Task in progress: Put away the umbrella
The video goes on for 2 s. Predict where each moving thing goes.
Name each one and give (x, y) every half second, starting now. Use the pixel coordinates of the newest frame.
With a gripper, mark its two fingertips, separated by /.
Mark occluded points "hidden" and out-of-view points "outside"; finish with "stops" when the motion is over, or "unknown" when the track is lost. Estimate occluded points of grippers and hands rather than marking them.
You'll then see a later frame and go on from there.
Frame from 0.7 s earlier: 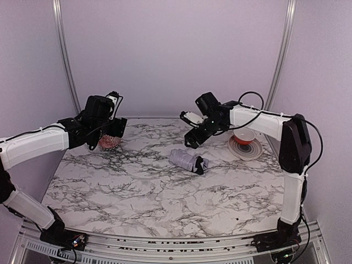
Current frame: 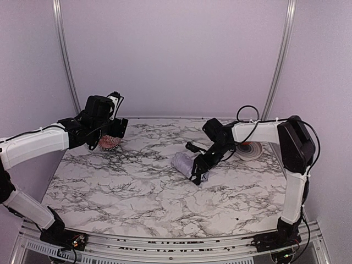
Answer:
folded lavender umbrella: (189, 167) (185, 167) (182, 164) stops
robot's left gripper: (102, 116)/(124, 123) (103, 116)/(124, 123) (103, 116)/(124, 123) (103, 116)/(124, 123) (88, 119)/(110, 122)
robot's right gripper: (193, 175)/(199, 171) (185, 172)/(191, 174) (180, 160)/(194, 164) (231, 116)/(247, 122) (271, 134)/(289, 144)

